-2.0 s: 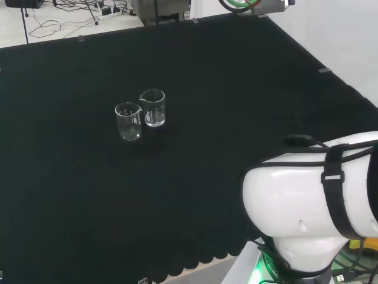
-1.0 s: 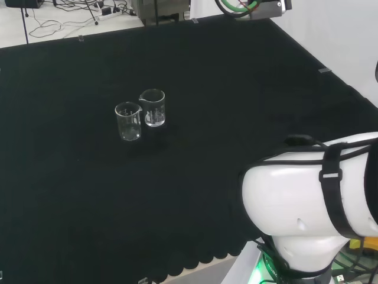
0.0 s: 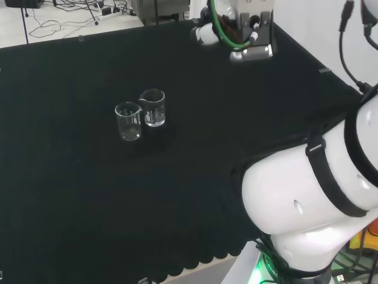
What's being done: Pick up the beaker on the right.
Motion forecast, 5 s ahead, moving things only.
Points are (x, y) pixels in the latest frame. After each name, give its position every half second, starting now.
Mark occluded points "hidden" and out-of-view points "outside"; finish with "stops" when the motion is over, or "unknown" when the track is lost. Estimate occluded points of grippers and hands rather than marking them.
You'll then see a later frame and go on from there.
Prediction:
robot's hand: (203, 20) (190, 42) (181, 61) (170, 68) (169, 76) (166, 79) (167, 84) (164, 85) (160, 91) (158, 92) (154, 92)

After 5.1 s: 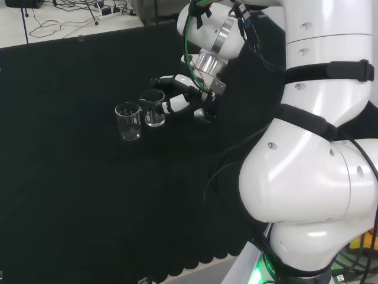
clear glass beaker: (154, 108) (154, 108) (154, 108) (153, 108) (153, 108) (152, 107) (152, 107) (152, 107) (154, 104) (161, 96) (170, 87)
robot's hand: (154, 93) (152, 94) (152, 95) (149, 96) (149, 98) (147, 97) (146, 98) (145, 99) (147, 102) (155, 89) (165, 81)

